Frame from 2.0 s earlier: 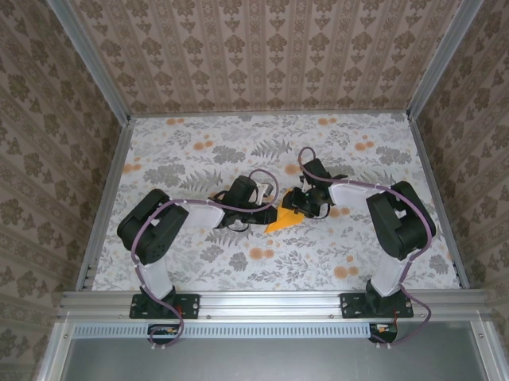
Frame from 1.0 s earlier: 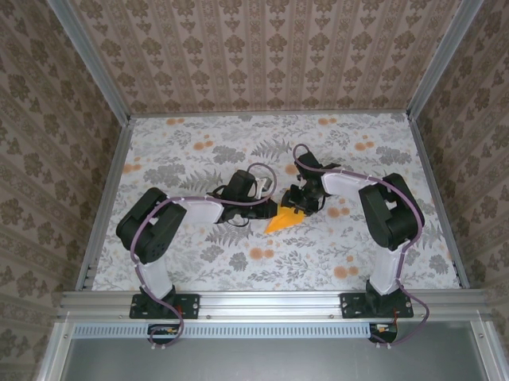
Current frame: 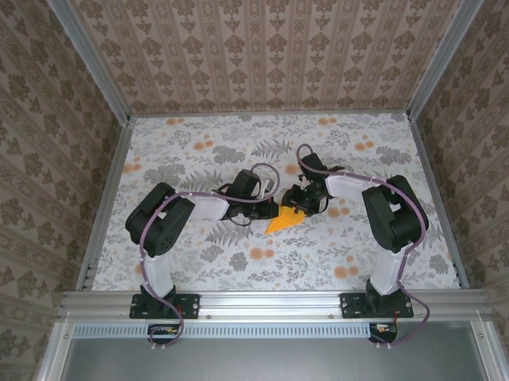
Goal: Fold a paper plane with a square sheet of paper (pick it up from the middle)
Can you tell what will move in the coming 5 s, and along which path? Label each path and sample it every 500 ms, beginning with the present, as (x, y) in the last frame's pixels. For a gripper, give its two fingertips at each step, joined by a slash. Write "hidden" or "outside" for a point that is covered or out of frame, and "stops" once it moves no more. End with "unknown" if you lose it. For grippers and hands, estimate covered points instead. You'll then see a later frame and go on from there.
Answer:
robot's right gripper: (285, 208)/(296, 213) (288, 210)/(296, 214) (289, 211)/(296, 214) (288, 208)/(296, 212) (287, 199)/(293, 202) (284, 209)/(285, 209) (293, 204)/(294, 205) (297, 190)/(299, 191) (294, 201)/(294, 201) (305, 189)/(306, 189) (285, 208)/(286, 209)

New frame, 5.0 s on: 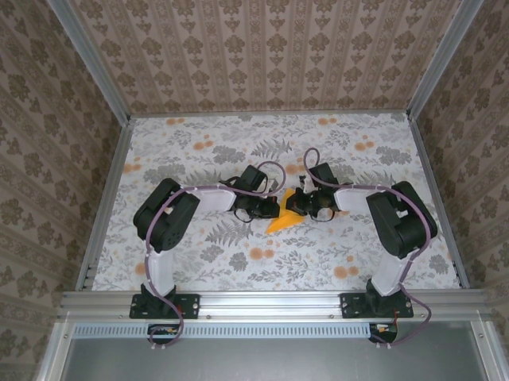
robot's left gripper: (277, 216)/(278, 216) (276, 216)/(277, 216) (278, 220)/(282, 219) (275, 224)/(278, 223) (273, 225)/(276, 225) (274, 226)/(277, 225) (272, 230)/(275, 230) (269, 230)/(272, 230) (269, 228)/(270, 227) stops

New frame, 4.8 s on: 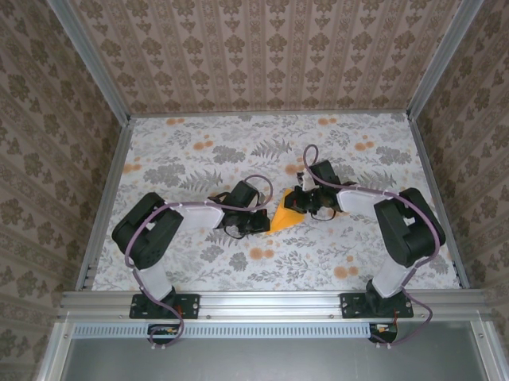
robot's left gripper: (267, 229)/(268, 229) (267, 229)/(268, 228) (268, 226)/(269, 226) (270, 226)/(271, 226) (269, 226)/(269, 226) (269, 227)/(269, 226) (269, 227)/(269, 226) (268, 227)/(269, 227) (268, 227)/(269, 227) (269, 226)/(269, 226) (272, 220)/(273, 219)
robot's right gripper: (283, 206)/(283, 207) (277, 221)/(277, 221) (276, 221)/(277, 221) (277, 221)/(277, 221) (279, 218)/(279, 218) (289, 203)/(289, 203) (276, 220)/(277, 220) (290, 206)/(290, 206) (305, 193)/(305, 193) (281, 214)/(281, 214) (280, 216)/(280, 216)

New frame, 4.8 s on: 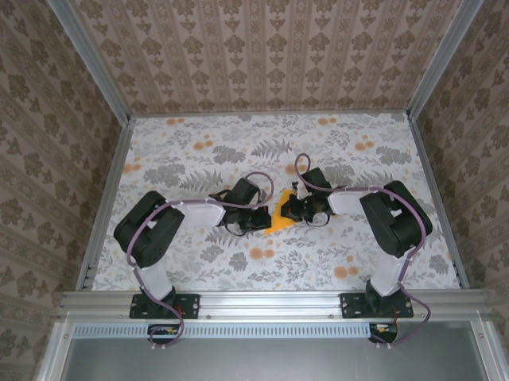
orange folded paper: (288, 211) (287, 211) (287, 211) (287, 212) (286, 212) (287, 212) (287, 212) (286, 211) (276, 197) (267, 185) (265, 185)
robot's left gripper: (269, 225)/(270, 225) (273, 223)/(274, 223) (271, 227)/(272, 227) (264, 233)/(265, 233) (257, 240)/(257, 240) (261, 212)/(268, 212) (260, 211)/(268, 211) (253, 208)/(264, 205) (236, 202)/(256, 196) (250, 197)/(260, 191) (256, 192)/(258, 190)
robot's right gripper: (280, 216)/(280, 216) (280, 216)/(280, 216) (280, 216)/(280, 216) (279, 217)/(279, 217) (280, 216)/(280, 216) (288, 197)/(297, 203) (286, 204)/(294, 210) (279, 205)/(282, 208) (271, 197)/(271, 197) (261, 183)/(262, 183) (261, 183)/(261, 184)

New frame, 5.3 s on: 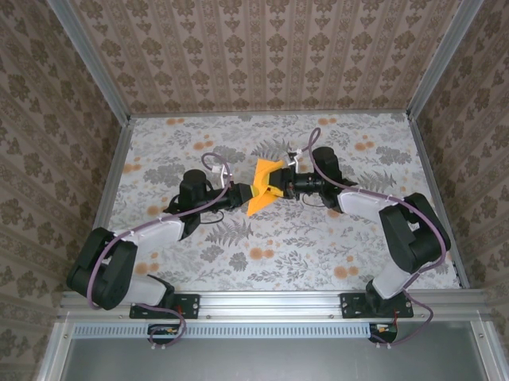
orange folded paper: (265, 186) (242, 184) (242, 191) (247, 201) (247, 202) (247, 202) (253, 204) (273, 212) stops
robot's left gripper: (257, 192)/(257, 191) (241, 191)/(242, 191) (229, 197)/(230, 198) (251, 201)/(263, 203) (221, 186)/(242, 181) (187, 197)/(210, 186) (190, 198)/(212, 185) (200, 198)/(221, 187) (221, 204)/(241, 193) (243, 216)/(259, 207) (254, 224)/(264, 217)
robot's right gripper: (263, 183)/(266, 187) (287, 179)/(301, 187) (307, 192)/(326, 202) (312, 202)/(330, 212) (258, 209)/(274, 211) (238, 215)/(252, 216) (251, 227)/(266, 225) (269, 220)/(284, 218) (269, 216)/(283, 216) (273, 216)/(285, 219) (276, 214)/(286, 218)

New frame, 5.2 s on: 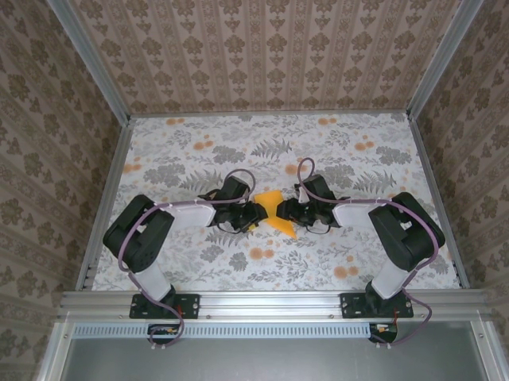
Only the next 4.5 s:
orange folded paper: (274, 211) (274, 211) (274, 211) (274, 211) (274, 210) (271, 211) (265, 210) (262, 212) (260, 217) (259, 217)
robot's left gripper: (257, 224)/(265, 218) (265, 220)/(269, 217) (268, 217)/(269, 217) (269, 216)/(269, 216) (268, 216)/(269, 216) (266, 217)/(267, 217) (258, 214)/(263, 210) (237, 206)/(245, 199) (248, 216)/(252, 213) (254, 217)/(257, 214)
robot's right gripper: (277, 214)/(286, 218) (278, 214)/(286, 218) (277, 209)/(289, 211) (279, 228)/(291, 218) (270, 233)/(280, 220) (269, 225)/(274, 218) (272, 221)/(273, 220) (265, 224)/(265, 224) (265, 227)/(265, 227) (261, 227)/(265, 226)

